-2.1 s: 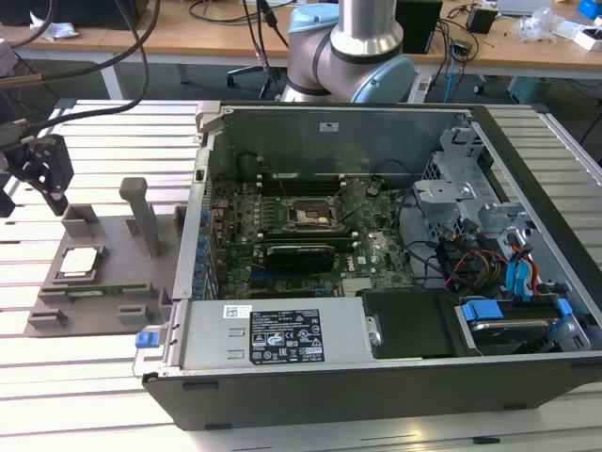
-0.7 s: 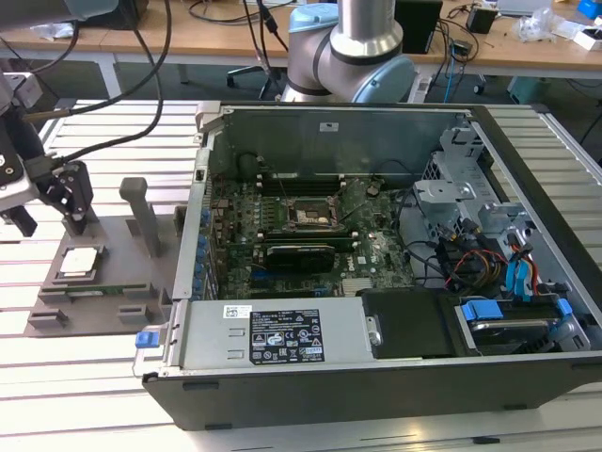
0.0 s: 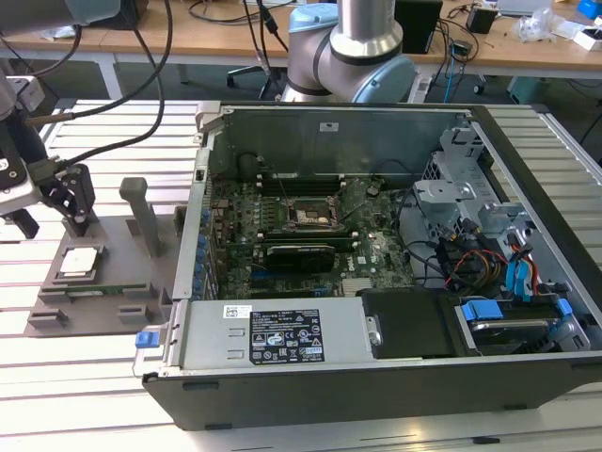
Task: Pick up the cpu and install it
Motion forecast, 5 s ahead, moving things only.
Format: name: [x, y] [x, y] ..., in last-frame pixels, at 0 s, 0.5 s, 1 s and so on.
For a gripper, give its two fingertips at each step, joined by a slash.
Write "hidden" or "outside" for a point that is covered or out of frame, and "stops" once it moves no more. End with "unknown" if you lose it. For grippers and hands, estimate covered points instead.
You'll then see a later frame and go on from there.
gripper: [83, 234]/[38, 235] [84, 235]/[39, 237] [85, 236]/[40, 238] [87, 238]/[42, 240] [88, 240]/[44, 241] [89, 241]/[45, 243] [90, 243]/[46, 244] [91, 244]/[48, 246] stops

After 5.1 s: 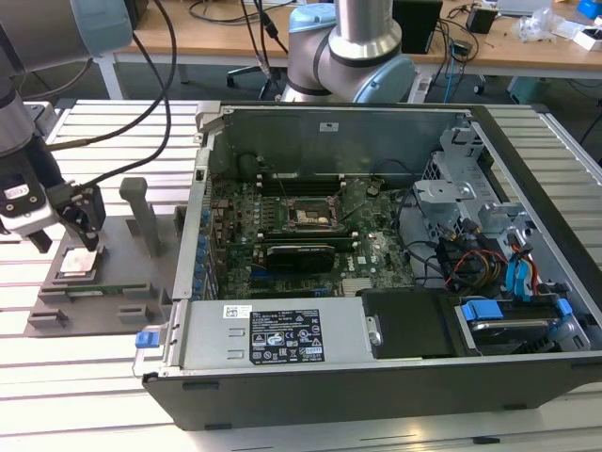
gripper: [94, 248]/[50, 250] [94, 249]/[51, 251] [95, 250]/[52, 252] [95, 251]/[53, 253] [96, 252]/[54, 254] [97, 254]/[55, 255] [99, 255]/[57, 257] [101, 257]/[60, 259] [101, 260]/[59, 262] stops

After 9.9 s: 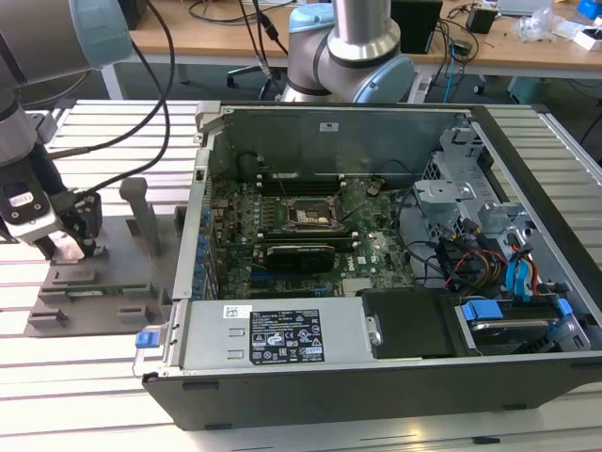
square silver CPU: [71, 250] [68, 247] [65, 244] [63, 241] [61, 239] [58, 236] [56, 233] [54, 230] [52, 227] [49, 223] [46, 219]
gripper: [90, 254]/[57, 256] [88, 251]/[55, 253] [86, 248]/[52, 250] [85, 245]/[50, 247] [83, 243]/[48, 245] [81, 240]/[46, 242] [79, 236]/[44, 239] [77, 234]/[42, 236] [76, 231]/[40, 233] [74, 228]/[38, 230] [71, 224]/[35, 226]

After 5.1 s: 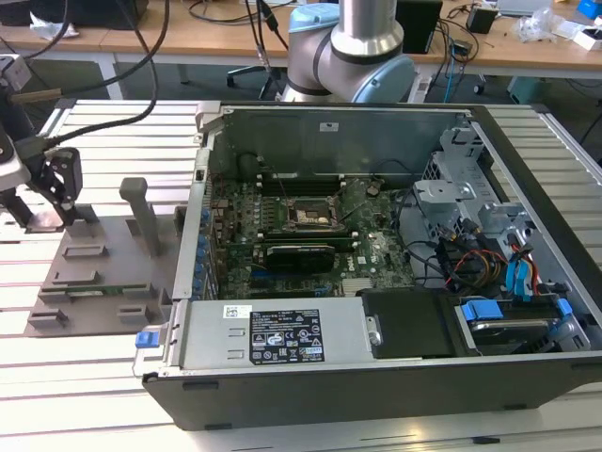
square silver CPU: [45, 218] [41, 212] [36, 206] [34, 202] [31, 198] [28, 194] [25, 189] [22, 184] [19, 179] [15, 174] [12, 169]
gripper: [70, 223]/[33, 225] [66, 215]/[28, 217] [62, 210]/[24, 212] [60, 207]/[22, 209] [58, 203]/[19, 205] [55, 198]/[15, 200] [53, 195]/[13, 197] [50, 191]/[9, 193] [47, 185]/[5, 187] [44, 181]/[2, 183] [41, 177]/outside

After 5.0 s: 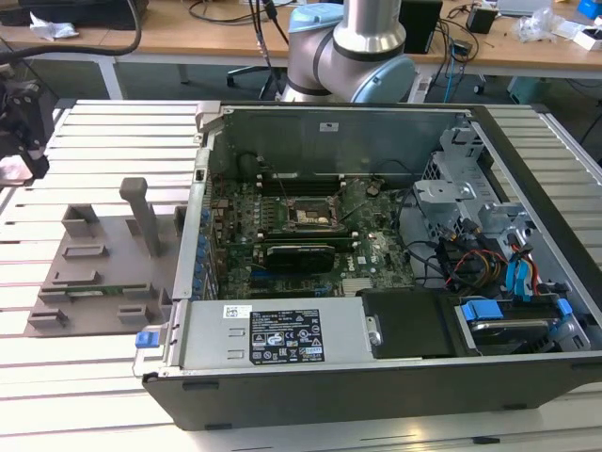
square silver CPU: [12, 169] [9, 163] [6, 157] [3, 151] [2, 146] [1, 143] [1, 139] [1, 136] [1, 133] stops
gripper: [41, 177]/outside [38, 172]/outside [34, 165]/outside [30, 159]/outside [28, 155]/outside [26, 152]/outside [23, 148]/outside [20, 143]/outside [17, 137]/outside stops

